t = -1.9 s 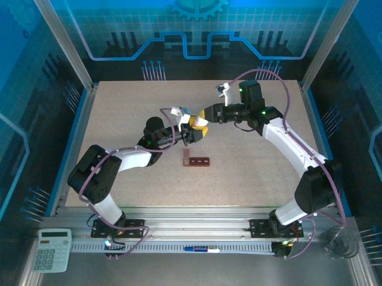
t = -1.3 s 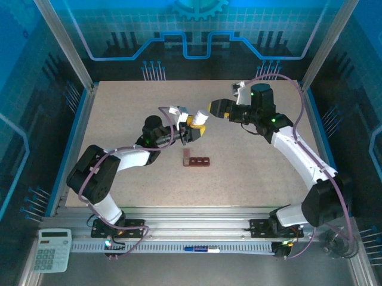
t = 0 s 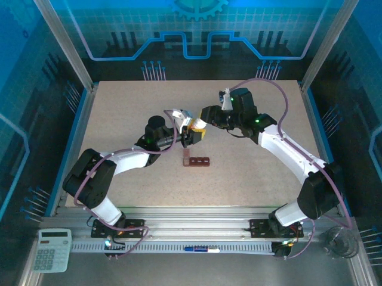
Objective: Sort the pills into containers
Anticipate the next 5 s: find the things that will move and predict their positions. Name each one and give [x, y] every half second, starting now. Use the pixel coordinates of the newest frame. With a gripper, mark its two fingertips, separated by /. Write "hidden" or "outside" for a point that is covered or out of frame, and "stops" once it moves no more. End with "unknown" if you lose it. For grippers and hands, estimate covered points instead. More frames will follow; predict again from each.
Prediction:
robot's right gripper: [200, 116]/[206, 118] [200, 115]/[205, 113] [211, 106]/[220, 108] [205, 111]/[216, 118] [200, 116]/[208, 120] [200, 115]/[206, 116] [202, 110]/[209, 109] [209, 105]/[219, 110] [200, 114]/[210, 120] [200, 117]/[205, 120] [200, 116]/[204, 116]

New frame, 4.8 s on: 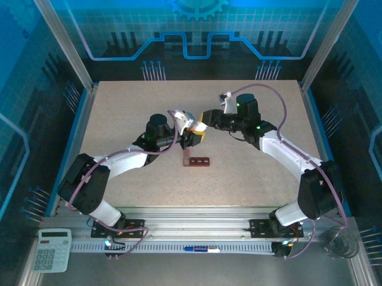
white pill bottle with orange label: [198, 127] [198, 123] [198, 121] [193, 121] [189, 123] [188, 124] [186, 127] [184, 129] [183, 132] [182, 135] [181, 139]
white bottle cap: [204, 122] [204, 117] hidden hidden hidden hidden hidden hidden [242, 168] stops
robot's left gripper: [199, 127]/[204, 134] [202, 124]/[205, 130] [201, 122]/[204, 128] [195, 121]/[199, 127] [190, 124]/[195, 129] [188, 125]/[194, 131] [188, 126]/[193, 131] [187, 128]/[192, 132] [181, 135]/[188, 139] [183, 137]/[190, 140] [181, 140]/[188, 143]
robot's right gripper: [200, 117]/[205, 119] [200, 113]/[204, 112] [214, 103]/[217, 103] [228, 133]/[235, 135] [230, 153]/[237, 154] [236, 160]/[244, 162] [238, 163]/[248, 166] [231, 155]/[248, 161] [211, 144]/[231, 148] [210, 150]/[229, 153] [205, 153]/[223, 153]

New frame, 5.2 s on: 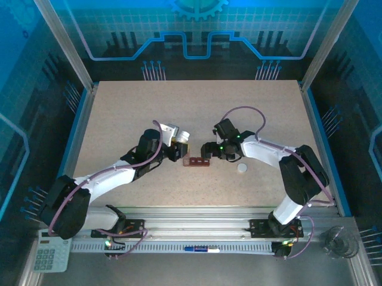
white pill bottle with orange label: [181, 140] [178, 149] [177, 154] [179, 158] [180, 160] [179, 161] stops
robot's left gripper: [180, 142]/[187, 145] [176, 152]/[184, 155] [176, 159]/[183, 162] [177, 163]/[184, 165] stops

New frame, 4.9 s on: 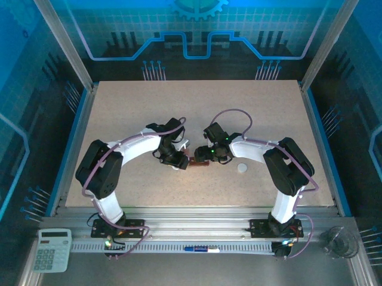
white pill bottle with orange label: [179, 163] [179, 163] [179, 163] [179, 163] [180, 163] [180, 163] [181, 160] [182, 154] [186, 141] [190, 125] [193, 112]
robot's left gripper: [176, 166]/[184, 169] [176, 166]/[184, 168] [176, 166]/[183, 169] [176, 165]/[184, 168] [177, 166]/[184, 169] [177, 167]/[184, 170] [177, 167]/[184, 170] [180, 161]/[187, 164] [185, 143]/[192, 147] [192, 123]/[198, 129] [195, 109]/[201, 118]
robot's right gripper: [199, 159]/[214, 157] [199, 159]/[214, 157] [199, 159]/[214, 157] [199, 159]/[214, 157] [199, 158]/[214, 157] [198, 158]/[214, 157] [198, 158]/[214, 157] [198, 157]/[214, 157] [200, 155]/[216, 156] [220, 143]/[237, 145] [234, 154]/[249, 156]

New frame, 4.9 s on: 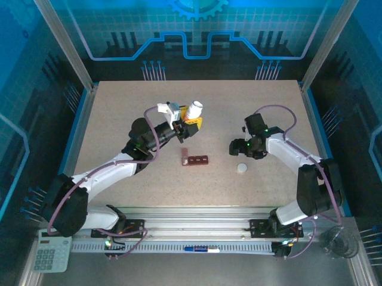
white pill bottle with orange label: [193, 113] [193, 111] [194, 110] [194, 111] [194, 114] [193, 119] [196, 127] [199, 132] [200, 135] stops
white bottle cap: [242, 168] [242, 168] [242, 168] [242, 168] [238, 159] [232, 145] hidden [222, 123] [217, 125] [214, 129] [208, 131]
robot's left gripper: [195, 111]/[201, 119] [196, 105]/[202, 114] [197, 106]/[203, 115] [197, 108]/[203, 117] [197, 111]/[203, 120] [196, 116]/[201, 125] [198, 124]/[203, 133] [201, 130]/[205, 138] [202, 134]/[207, 142] stops
robot's right gripper: [233, 152]/[249, 154] [234, 163]/[249, 164] [235, 167]/[248, 167] [236, 168]/[248, 168] [238, 168]/[246, 168] [228, 146]/[236, 146] [223, 124]/[231, 123] [218, 121]/[226, 121] [212, 124]/[220, 122] [209, 129]/[216, 127] [204, 131]/[211, 129]

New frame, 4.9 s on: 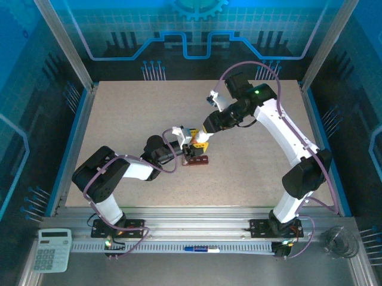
robot's left gripper: [203, 135]/[207, 144] [203, 136]/[207, 144] [204, 137]/[207, 146] [204, 137]/[207, 146] [204, 141]/[207, 149] [203, 143]/[207, 151] [204, 137]/[207, 145] [204, 136]/[208, 144] stops
robot's right gripper: [205, 131]/[212, 129] [204, 132]/[211, 130] [203, 135]/[209, 133] [203, 136]/[208, 134] [203, 139]/[208, 137] [201, 139]/[207, 139] [196, 136]/[208, 136] [206, 120]/[219, 118] [206, 124]/[217, 118] [202, 131]/[211, 125] [203, 131]/[208, 128]

